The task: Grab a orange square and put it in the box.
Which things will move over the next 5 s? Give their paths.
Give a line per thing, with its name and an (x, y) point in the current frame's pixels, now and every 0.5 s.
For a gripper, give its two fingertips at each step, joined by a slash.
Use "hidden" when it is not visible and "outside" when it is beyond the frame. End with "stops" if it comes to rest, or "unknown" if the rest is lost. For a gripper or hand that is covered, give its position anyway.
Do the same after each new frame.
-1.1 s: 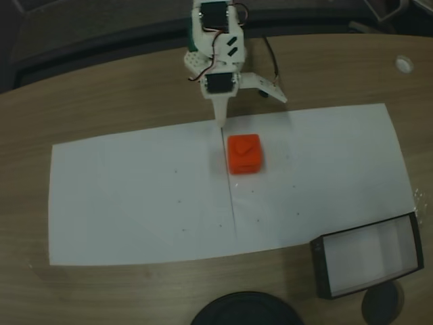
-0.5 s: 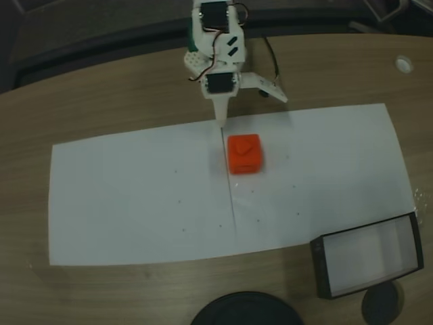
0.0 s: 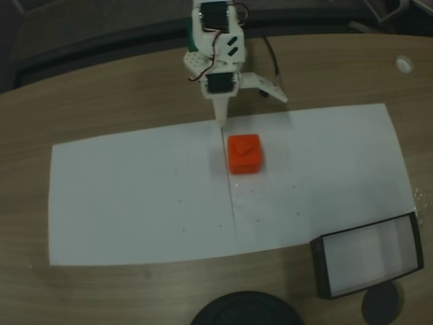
orange cube: (244, 154) (244, 154) (244, 154) (244, 154) (244, 154) (244, 154) (268, 153) (329, 150) (390, 181) (389, 233) (377, 244)
gripper: (223, 137)/(223, 137) (223, 137)/(223, 137) (223, 137)/(223, 137) (223, 137)/(223, 137) (242, 121)/(240, 123) (255, 151)/(248, 132) (247, 165)/(243, 144) (325, 162)/(314, 152) (429, 170)/(416, 168) (400, 240)/(389, 232) (399, 241)/(383, 227)

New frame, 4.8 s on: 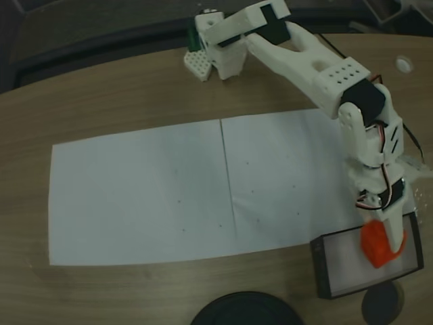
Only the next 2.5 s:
orange cube: (383, 242) (369, 247) (354, 252) (343, 256) stops
gripper: (399, 242)/(386, 231) (395, 221)/(390, 216) outside outside (219, 36)/(219, 36) (248, 138)/(248, 138)

